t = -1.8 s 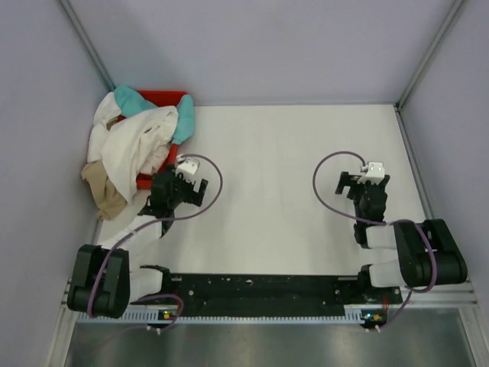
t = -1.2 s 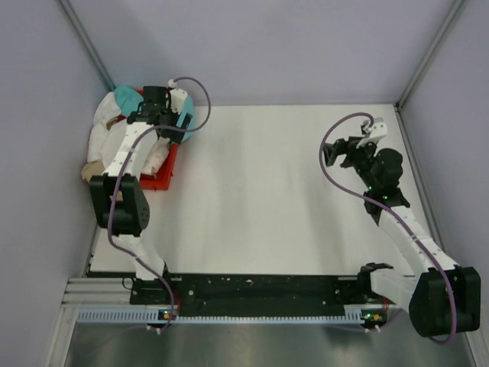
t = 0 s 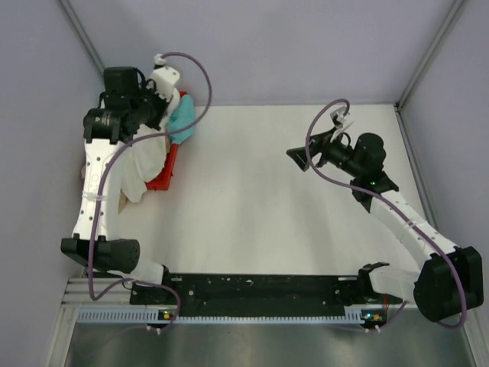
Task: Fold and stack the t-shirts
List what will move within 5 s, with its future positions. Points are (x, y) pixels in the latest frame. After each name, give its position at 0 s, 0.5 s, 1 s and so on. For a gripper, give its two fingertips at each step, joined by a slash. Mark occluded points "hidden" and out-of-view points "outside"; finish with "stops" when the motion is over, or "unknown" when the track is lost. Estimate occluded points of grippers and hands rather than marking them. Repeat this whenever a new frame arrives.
white floral-print t-shirt: (144, 153) (238, 196) (244, 199) (244, 199) (245, 198) (251, 185) (258, 179) (262, 186) (265, 191) (265, 191) (254, 192)
robot's left gripper: (166, 113)/(166, 113) (256, 165)/(263, 180) (184, 161)/(200, 174) (188, 203)/(201, 212) (193, 208)/(193, 208) (171, 151)/(171, 151) (150, 152)/(150, 152) (180, 175)/(180, 175) (186, 173)/(186, 173) (187, 178)/(187, 178) (158, 162)/(158, 162)
robot's right gripper: (287, 150)/(306, 138) (309, 142)/(334, 140) (259, 203)/(272, 185) (236, 242)/(235, 222) (240, 221)/(239, 220) (272, 148)/(273, 147) (326, 142)/(328, 141) (308, 147)/(309, 146) (299, 145)/(321, 140) (275, 214)/(296, 210) (298, 203)/(299, 203)

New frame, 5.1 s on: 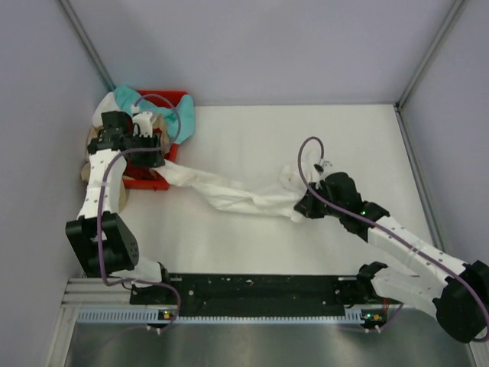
white floral-print t-shirt: (251, 192) (277, 186) (303, 179) (326, 175) (330, 176) (335, 177) (339, 177) (296, 151) (276, 160) (277, 162) (264, 78)
robot's left gripper: (155, 162)/(165, 163) (214, 173)/(223, 186) (195, 180)/(201, 199) (212, 180)/(217, 201) (277, 219)/(273, 241) (293, 221)/(291, 242) (292, 226)/(292, 226) (204, 113)/(204, 113) (109, 99)/(109, 99) (162, 66)/(162, 66) (148, 30)/(148, 30)
robot's right gripper: (295, 207)/(296, 207) (292, 248)/(293, 248) (317, 192)/(318, 193) (311, 105)/(312, 105) (327, 109)/(328, 110) (332, 120)/(333, 120) (343, 124)/(344, 124) (380, 95)/(382, 95) (412, 106)/(414, 105) (352, 41)/(353, 42) (378, 3)/(379, 3)

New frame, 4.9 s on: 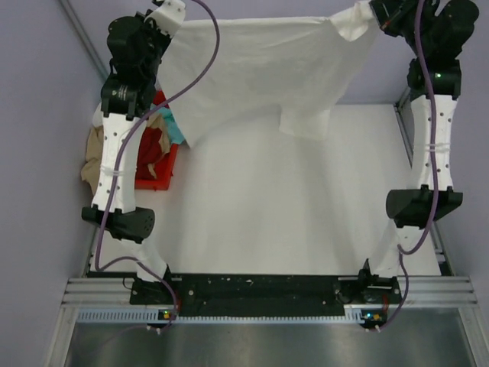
white floral-print t-shirt: (263, 70) (274, 130) (280, 169) (280, 180) (281, 178) (281, 173) (281, 169) (281, 169) (281, 169) (281, 170) (278, 174)
robot's left gripper: (147, 28)/(147, 28) (186, 135)/(186, 135) (184, 201)/(184, 201) (181, 205)/(181, 205) (184, 218)/(184, 218) (190, 216)/(190, 216) (191, 215)/(191, 215) (191, 214)/(191, 214) (190, 214)/(190, 214) (190, 213)/(190, 213) (187, 222)/(187, 222)
robot's right gripper: (372, 0)/(373, 1) (332, 151)/(333, 151) (318, 228)/(327, 237) (339, 203)/(352, 211) (335, 172)/(337, 174) (329, 155)/(346, 152) (354, 238)/(361, 220) (361, 260)/(365, 242) (358, 256)/(358, 242) (354, 248)/(354, 246) (359, 236)/(359, 235)

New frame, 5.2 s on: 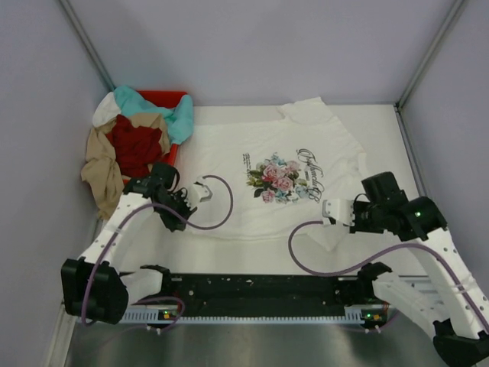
white floral-print t-shirt: (277, 177) (279, 169) (278, 164) (277, 158) (277, 158) (277, 158) (277, 158) (278, 161) (280, 176) (280, 187) (279, 194)
robot's left gripper: (184, 229)/(184, 229) (185, 198)/(185, 198) (186, 182)/(186, 182) (181, 173)/(181, 173) (180, 171)/(184, 173) (182, 164)/(190, 172) (184, 198)/(190, 209) (188, 205)/(188, 205) (184, 216)/(184, 216) (179, 241)/(180, 245) (195, 196)/(199, 206)
robot's right gripper: (363, 220)/(363, 218) (359, 183)/(359, 182) (347, 144)/(347, 143) (345, 136)/(345, 135) (341, 141)/(341, 139) (337, 127)/(355, 123) (359, 186)/(374, 196) (373, 200)/(373, 201) (382, 219)/(382, 220) (383, 231)/(386, 240) (375, 197)/(379, 202)

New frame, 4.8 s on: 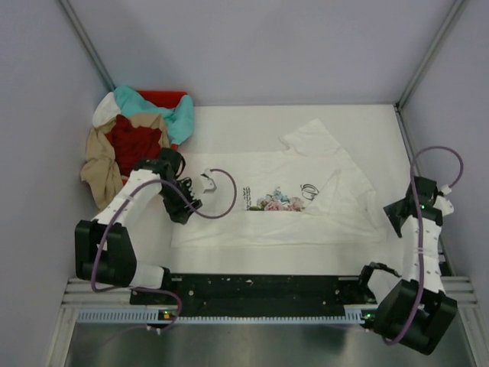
robot's left gripper: (182, 212)/(186, 223) (261, 197)/(261, 205) (293, 221)/(293, 222) (290, 223)/(290, 223) (308, 200)/(309, 209) (319, 210)/(318, 219) (323, 208)/(322, 216) (325, 209)/(325, 215) (328, 210)/(328, 211) stops
robot's right gripper: (389, 215)/(397, 228) (341, 206)/(342, 206) (332, 211)/(332, 211) (329, 210)/(329, 211) (337, 205)/(338, 206) (343, 211)/(343, 212) (343, 217)/(344, 218) stops

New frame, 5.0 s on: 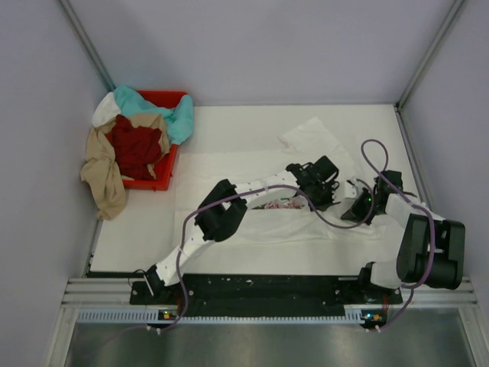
white floral-print t-shirt: (279, 193) (279, 193) (279, 192) (279, 191) (279, 192) (279, 192) (279, 192) (279, 193) (283, 201) (288, 213) (289, 215)
robot's left gripper: (325, 210)/(325, 210) (325, 211)/(325, 211) (313, 194)/(313, 194) (294, 181)/(294, 181) (287, 173)/(293, 180) (231, 208)/(233, 220) (182, 236)/(186, 251) (182, 239)/(182, 239) (183, 252)/(183, 252) (178, 254)/(178, 261) (179, 180)/(186, 194)
robot's right gripper: (343, 217)/(344, 217) (343, 217)/(344, 217) (343, 217)/(344, 217) (343, 216)/(343, 217) (350, 211)/(354, 214) (368, 208)/(376, 219) (370, 232)/(376, 242) (371, 240)/(372, 241) (382, 245)/(382, 246) (389, 241)/(394, 257) (381, 152)/(401, 174)

